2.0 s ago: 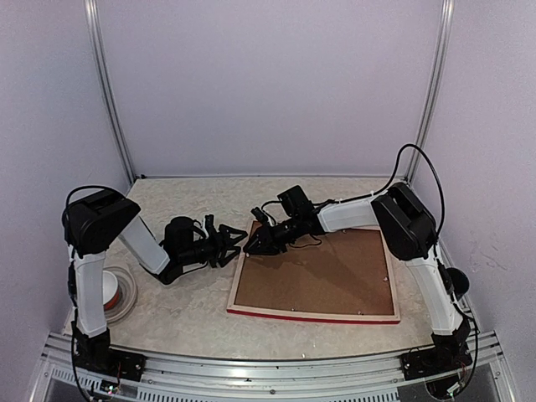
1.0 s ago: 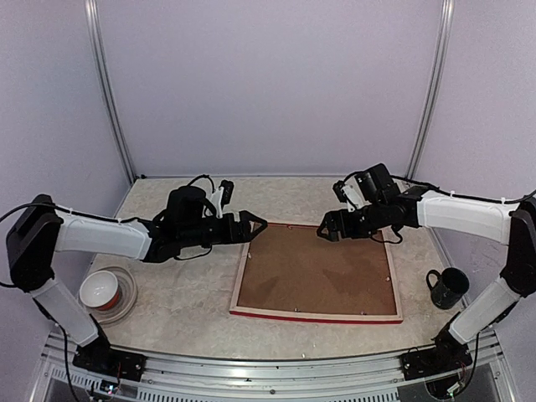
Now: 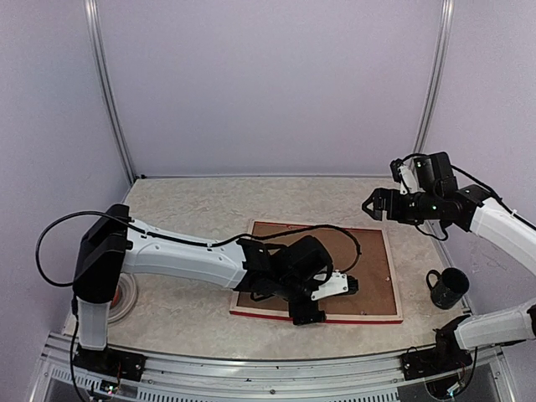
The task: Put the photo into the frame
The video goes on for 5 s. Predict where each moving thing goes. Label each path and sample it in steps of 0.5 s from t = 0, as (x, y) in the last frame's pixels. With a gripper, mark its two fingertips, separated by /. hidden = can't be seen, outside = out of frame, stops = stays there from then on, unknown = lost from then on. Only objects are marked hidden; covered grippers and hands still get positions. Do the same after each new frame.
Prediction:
red picture frame with cat photo: (317, 271) (317, 271) (317, 271) (314, 266) (307, 258) (306, 255) (304, 253) (300, 251) (300, 248) (303, 241) (304, 231)
robot's left gripper: (321, 287)/(323, 319) (317, 305)/(316, 329) (318, 317)/(318, 322) (315, 308)/(315, 313) (313, 298)/(313, 303) (313, 291)/(313, 296) (313, 288)/(313, 293) (311, 271)/(313, 289) (312, 253)/(320, 291) (308, 261)/(317, 297) (306, 266)/(308, 274)
robot's right gripper: (364, 206)/(391, 211) (374, 202)/(401, 208) (386, 202)/(412, 211) (386, 225)/(409, 238) (375, 244)/(394, 261) (375, 251)/(391, 270) (369, 260)/(380, 279) (369, 254)/(373, 275) (370, 251)/(372, 272) (377, 237)/(376, 259) (382, 225)/(380, 249)

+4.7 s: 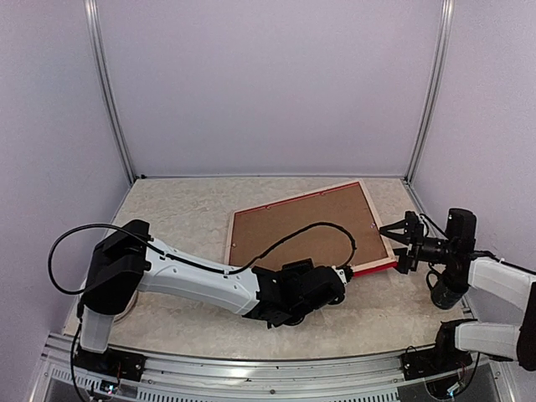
red picture frame with cat photo: (306, 237) (303, 227) (295, 212) (283, 190) (283, 175) (288, 174) (270, 194) (271, 217) (283, 233) (285, 236) (284, 240)
robot's left gripper: (305, 262)/(312, 284) (305, 262)/(308, 270) (292, 220)/(296, 230) (280, 195)/(286, 204) (274, 177)/(281, 184) (265, 157)/(272, 159) (229, 170)/(233, 166) (221, 191)/(224, 187) (234, 220)/(237, 216) (238, 223)/(241, 218) (231, 242)/(239, 232)
robot's right gripper: (380, 230)/(379, 253) (381, 217)/(379, 242) (388, 185)/(384, 209) (383, 191)/(382, 214) (380, 197)/(385, 213) (379, 202)/(387, 216) (379, 205)/(389, 220) (367, 214)/(377, 229) (346, 224)/(357, 237) (325, 230)/(338, 242) (321, 232)/(334, 243)

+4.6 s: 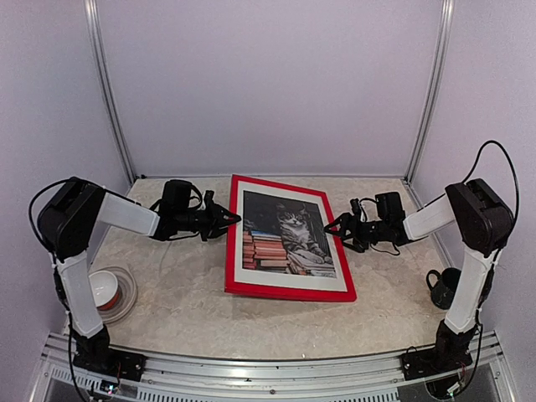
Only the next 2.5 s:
red picture frame with cat photo: (286, 237) (284, 240) (281, 244) stops
robot's left gripper: (237, 225)/(240, 220) (231, 241)/(240, 231) (229, 237)/(248, 223) (201, 231)/(228, 221) (165, 194)/(197, 185) (119, 211)/(151, 202)
robot's right gripper: (324, 230)/(337, 242) (321, 232)/(334, 243) (323, 235)/(337, 246) (329, 227)/(347, 237) (379, 193)/(404, 193) (393, 206)/(422, 207)

